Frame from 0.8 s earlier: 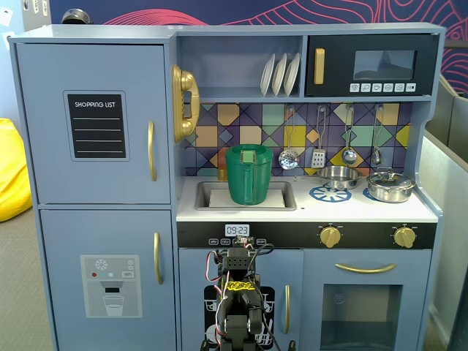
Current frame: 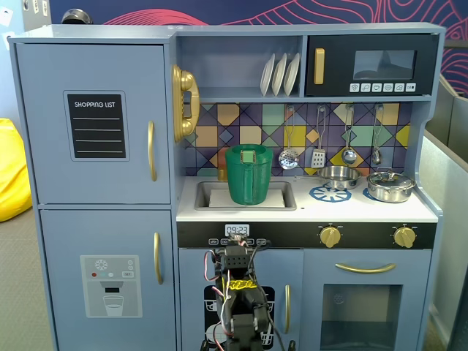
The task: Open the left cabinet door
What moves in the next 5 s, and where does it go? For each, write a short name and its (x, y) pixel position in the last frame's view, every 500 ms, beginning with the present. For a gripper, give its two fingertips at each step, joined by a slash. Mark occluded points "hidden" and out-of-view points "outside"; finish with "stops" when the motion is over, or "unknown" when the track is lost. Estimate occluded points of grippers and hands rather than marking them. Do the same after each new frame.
blue cabinet door with shopping list: (97, 124) (97, 124) (97, 124) (97, 124) (95, 126) (93, 128) (91, 130) (91, 130) (82, 134) (72, 137) (72, 137)
gripper: (240, 310)/(239, 310) (199, 214)/(194, 215) (169, 161)/(151, 165) (156, 153)/(137, 159) (136, 158)/(121, 166) (120, 162)/(108, 171) (159, 164)/(147, 172) (187, 168)/(176, 172) (151, 176)/(143, 181) (179, 193)/(172, 196) (244, 286)/(239, 286)

